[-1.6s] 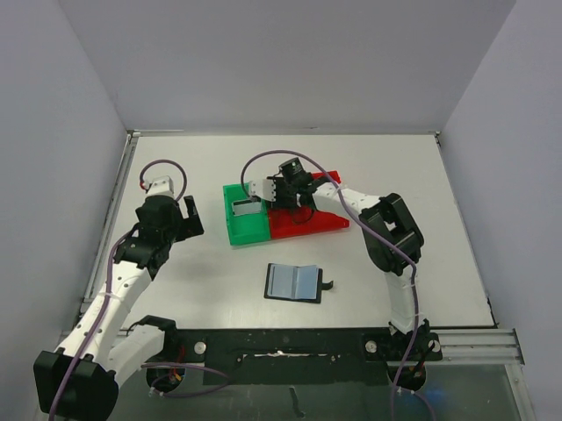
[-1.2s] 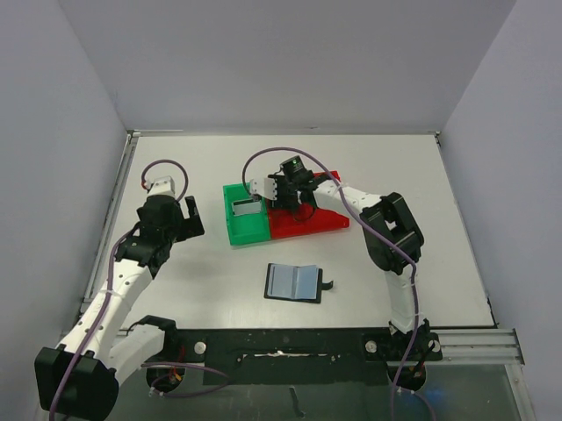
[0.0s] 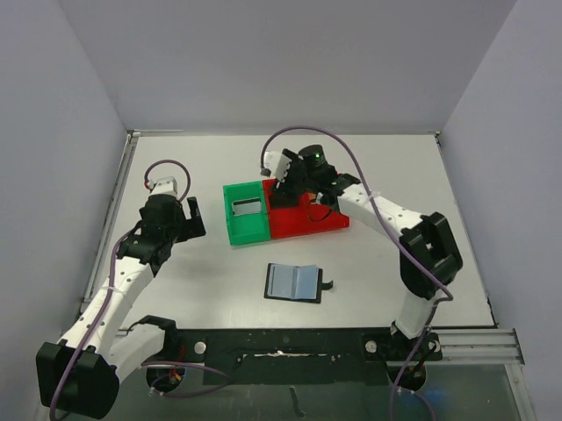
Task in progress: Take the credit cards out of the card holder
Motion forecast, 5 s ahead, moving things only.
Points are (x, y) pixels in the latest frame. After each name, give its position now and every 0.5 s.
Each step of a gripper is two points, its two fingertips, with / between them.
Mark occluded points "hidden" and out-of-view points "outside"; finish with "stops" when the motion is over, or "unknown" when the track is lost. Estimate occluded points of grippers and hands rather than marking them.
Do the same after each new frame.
robot's left gripper: (172, 229)/(200, 223) (173, 229)/(201, 223) (172, 228)/(200, 222) (172, 228)/(200, 222) (172, 228)/(200, 222) (172, 229)/(200, 223) (173, 229)/(201, 223) (198, 230)/(220, 226) (232, 242)/(252, 240) (221, 239)/(242, 235) (236, 248)/(253, 245)
robot's right gripper: (280, 187)/(287, 169) (287, 194)/(308, 181) (305, 221)/(330, 227) (279, 258)/(304, 262) (277, 265)/(297, 268) (275, 270)/(292, 272) (283, 271)/(288, 272) (284, 271)/(287, 272) (272, 270)/(289, 273) (269, 272)/(288, 274) (274, 269)/(288, 273)

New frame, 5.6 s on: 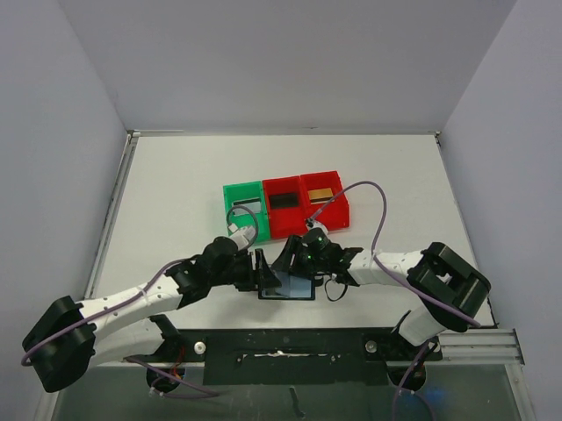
robot's left gripper: (270, 284)/(280, 283) (272, 284)/(278, 284) (282, 284)/(286, 283) (292, 282)/(299, 282) (291, 278)/(299, 277) (282, 274)/(290, 274) (284, 285)/(292, 284) (285, 284)/(294, 284) (285, 283)/(292, 282) stops
robot's right gripper: (273, 268)/(286, 272) (274, 267)/(286, 273) (274, 266)/(290, 272) (293, 257)/(312, 266) (305, 262)/(318, 269) (300, 270)/(308, 274) (303, 275)/(307, 277) stops

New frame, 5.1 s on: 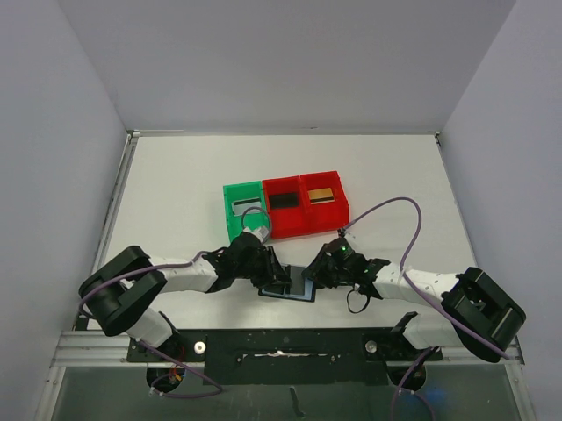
black credit card: (297, 281) (297, 281) (297, 281) (295, 282) (294, 281) (293, 281) (291, 281) (290, 281) (290, 281) (289, 279) (279, 270)
robot's left gripper: (286, 283)/(290, 281) (289, 284)/(290, 283) (289, 284)/(289, 284) (288, 284)/(288, 284) (287, 284)/(287, 284) (285, 283)/(286, 283) (283, 283)/(283, 283) (283, 283)/(283, 282) (285, 283)/(287, 282) (285, 280)/(285, 280) (277, 271)/(277, 271)
robot's right gripper: (303, 274)/(307, 277) (303, 274)/(307, 277) (307, 275)/(312, 278) (297, 274)/(302, 276) (298, 277)/(303, 280) (300, 276)/(304, 279) (299, 275)/(303, 278) (292, 274)/(297, 277) stops

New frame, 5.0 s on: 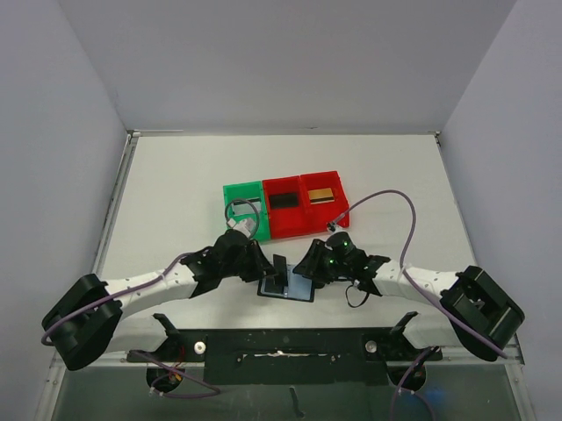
black credit card: (280, 271) (267, 262) (260, 253) (268, 247) (277, 242) (287, 243) (291, 245) (292, 246) (293, 245) (295, 245) (299, 234)
robot's left gripper: (278, 272)/(278, 272) (263, 260)/(263, 260) (256, 259)/(256, 259) (258, 255)/(258, 255) (275, 243)/(275, 243) (283, 246)/(283, 246) (285, 248)/(285, 248) (287, 248)/(287, 248) (287, 248)/(287, 248) (288, 249)/(288, 249) (277, 243)/(287, 243)
robot's right gripper: (294, 271)/(301, 274) (280, 268)/(286, 270) (278, 267)/(291, 271) (294, 234)/(310, 238) (328, 228)/(340, 233) (309, 238)/(316, 238) (299, 243)/(304, 242) (298, 242)/(300, 241) (298, 245)/(298, 245) (296, 247)/(295, 247) (298, 240)/(298, 240)

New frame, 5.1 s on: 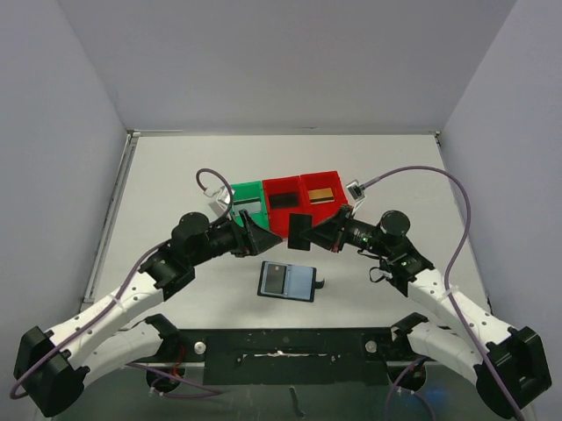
black credit card: (299, 232) (304, 199) (282, 201) (281, 203) hidden hidden hidden (282, 201) stops
robot's left gripper: (269, 238)/(281, 237) (207, 224)/(233, 222) (174, 232)/(199, 224) (176, 226)/(202, 220) (176, 225)/(202, 219) (177, 226)/(203, 220) (179, 227)/(204, 222) (182, 229)/(206, 223) stops
robot's right gripper: (301, 233)/(301, 233) (306, 205)/(306, 205) (294, 200)/(294, 200) (288, 196)/(288, 196) (284, 197)/(284, 197) (285, 193)/(285, 193) (284, 199)/(285, 194) (283, 204)/(286, 191) (282, 206)/(286, 190) (288, 180)/(303, 164) (318, 204)/(345, 208)

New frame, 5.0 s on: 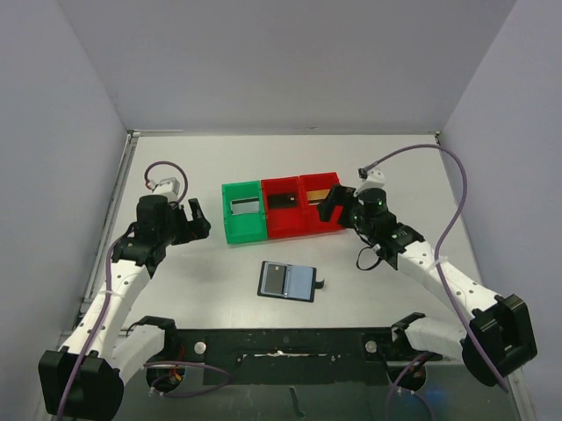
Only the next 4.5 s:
robot's left gripper: (185, 229)/(209, 225) (186, 229)/(210, 225) (186, 229)/(210, 225) (186, 229)/(210, 225) (186, 229)/(210, 225) (186, 229)/(210, 225) (187, 230)/(211, 226) (188, 230)/(212, 226) (201, 230)/(218, 227) (253, 261)/(264, 261)
robot's right gripper: (317, 206)/(344, 211) (280, 264)/(305, 269) (288, 270)/(310, 276) (290, 275)/(311, 281) (296, 277)/(308, 280) (295, 275)/(302, 276) (294, 271)/(306, 272) (290, 269)/(309, 271) (290, 273)/(307, 277) (292, 271)/(306, 276)

